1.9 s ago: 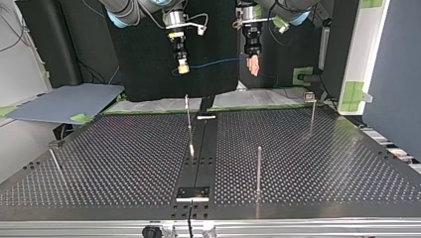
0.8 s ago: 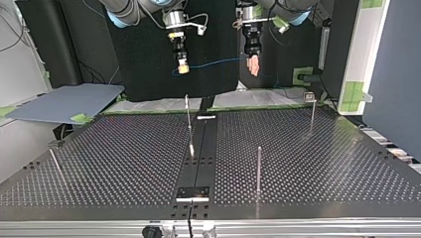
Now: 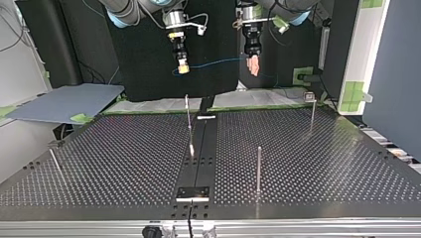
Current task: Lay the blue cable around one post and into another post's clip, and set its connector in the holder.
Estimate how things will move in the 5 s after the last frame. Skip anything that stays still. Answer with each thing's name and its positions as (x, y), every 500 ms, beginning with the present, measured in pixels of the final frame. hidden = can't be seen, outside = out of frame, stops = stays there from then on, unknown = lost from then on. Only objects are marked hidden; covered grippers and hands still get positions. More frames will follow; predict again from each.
blue cable: (230, 60) (230, 60) (230, 60) (230, 60) (230, 60) (230, 60) (230, 60) (230, 58) (230, 55) (231, 49) (231, 54)
robot's left gripper: (253, 64) (253, 64) (253, 64) (253, 64) (253, 64) (253, 64) (253, 64) (254, 64) (252, 53) (254, 47) (252, 52)
robot's right gripper: (183, 69) (183, 69) (183, 69) (183, 69) (183, 69) (183, 69) (183, 69) (183, 69) (183, 63) (183, 58) (183, 67)

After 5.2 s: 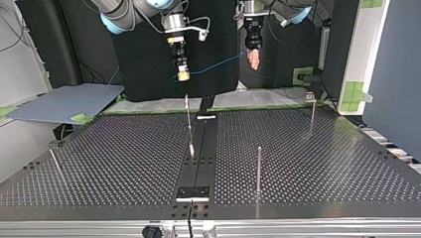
blue cable: (231, 59) (230, 77) (231, 90) (237, 106) (253, 130) (262, 153) (258, 164) (254, 163) (249, 158) (245, 159) (242, 159)
robot's left gripper: (254, 58) (255, 77) (262, 95) (282, 116) (315, 144) (321, 170) (307, 182) (305, 179) (301, 169) (298, 161) (298, 161)
robot's right gripper: (184, 75) (180, 92) (180, 106) (180, 118) (179, 134) (181, 151) (171, 158) (158, 156) (148, 145) (137, 137) (132, 126)

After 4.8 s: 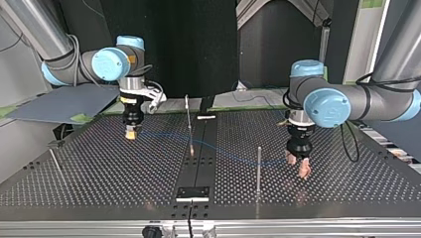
blue cable: (243, 160) (240, 158) (238, 156) (235, 154) (235, 153) (236, 153) (237, 153) (237, 153) (238, 153) (237, 152) (233, 151)
robot's right gripper: (133, 131) (136, 116) (140, 94) (129, 78) (134, 69) (139, 78) (141, 72) (145, 66) (144, 65) (143, 74) (137, 84)

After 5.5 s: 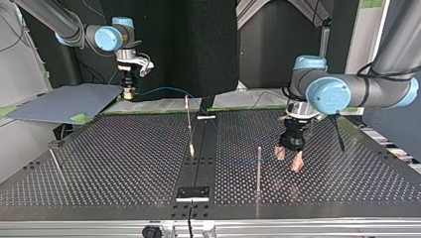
robot's left gripper: (289, 156) (289, 155) (279, 146) (278, 150) (282, 146) (281, 138) (280, 117) (263, 83) (248, 69) (230, 76) (214, 62)
robot's right gripper: (130, 94) (129, 94) (130, 93) (130, 93) (130, 93) (131, 93) (129, 91) (133, 83) (136, 83) (137, 83) (139, 85)

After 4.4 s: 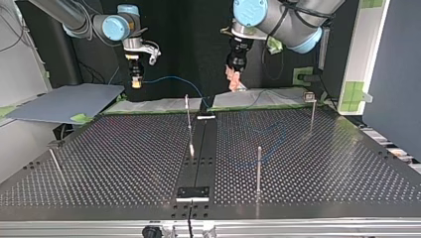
robot's left gripper: (233, 76) (218, 65) (207, 60) (200, 64) (194, 65) (204, 61) (205, 61) (199, 63) (198, 66) (190, 73) (199, 79)
robot's right gripper: (137, 82) (139, 85) (144, 80) (147, 78) (147, 79) (147, 81) (148, 77) (150, 77) (151, 77) (152, 75) (152, 73)

